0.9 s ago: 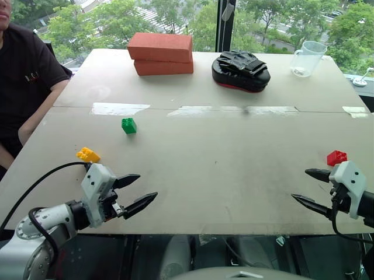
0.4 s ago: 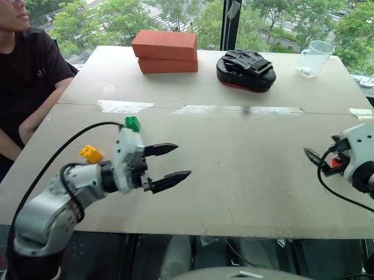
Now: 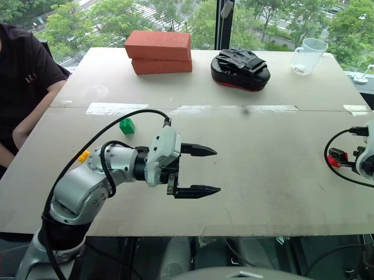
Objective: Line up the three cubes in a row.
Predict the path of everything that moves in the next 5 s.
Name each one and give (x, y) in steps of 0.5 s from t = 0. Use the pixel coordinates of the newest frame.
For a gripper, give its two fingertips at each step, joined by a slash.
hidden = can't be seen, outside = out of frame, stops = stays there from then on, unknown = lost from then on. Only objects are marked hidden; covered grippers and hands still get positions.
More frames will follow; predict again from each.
red toy cube: (337, 159) (335, 158) (251, 140) (238, 141) (238, 140) (237, 140) (240, 140) (243, 141) stops
green toy cube: (127, 126) (126, 127) (123, 127) (124, 126) (122, 126) (121, 127) (126, 125) (130, 122) (133, 118) (174, 126) (206, 134)
left gripper: (217, 153)/(221, 189) (217, 152)/(223, 187) (190, 156)/(201, 187) (175, 161)/(188, 191) (172, 163)/(186, 193) (163, 157)/(179, 183) (127, 139)/(149, 148) (118, 124)/(137, 124) (132, 112)/(145, 115) (181, 124)/(186, 132) (216, 134)/(216, 144)
right gripper: (345, 149)/(330, 151) (333, 149)/(327, 154) (244, 133)/(242, 145) (231, 136)/(233, 148) (231, 136)/(232, 147) (227, 128)/(230, 147) (229, 118)/(226, 149) (237, 123)/(228, 158) (244, 127)/(232, 161) (262, 138)/(248, 169) (274, 146)/(259, 174)

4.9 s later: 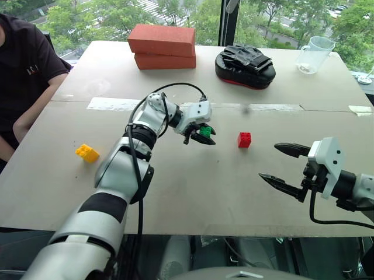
green toy cube: (205, 134) (209, 135) (213, 136) (213, 138) (207, 139) (209, 139) (215, 139) (215, 139) (211, 139) stops
yellow toy cube: (87, 153) (88, 153) (89, 152) (87, 153) (80, 158) (84, 156) (101, 142) (144, 128) (179, 134) (179, 138) (178, 139)
left gripper: (216, 134)/(216, 143) (219, 135)/(219, 145) (223, 136)/(223, 146) (221, 125)/(222, 143) (126, 108)/(142, 116) (90, 125)/(110, 132) (98, 134)/(115, 142) (148, 124)/(156, 135) (185, 131)/(186, 142) (186, 134)/(186, 148) (186, 128)/(185, 149)
right gripper: (274, 146)/(259, 174) (275, 146)/(259, 174) (276, 146)/(260, 173) (276, 148)/(261, 176) (259, 140)/(247, 171) (248, 140)/(239, 174) (245, 142)/(237, 176) (254, 142)/(244, 174) (263, 144)/(250, 174) (265, 145)/(251, 176) (268, 148)/(254, 178)

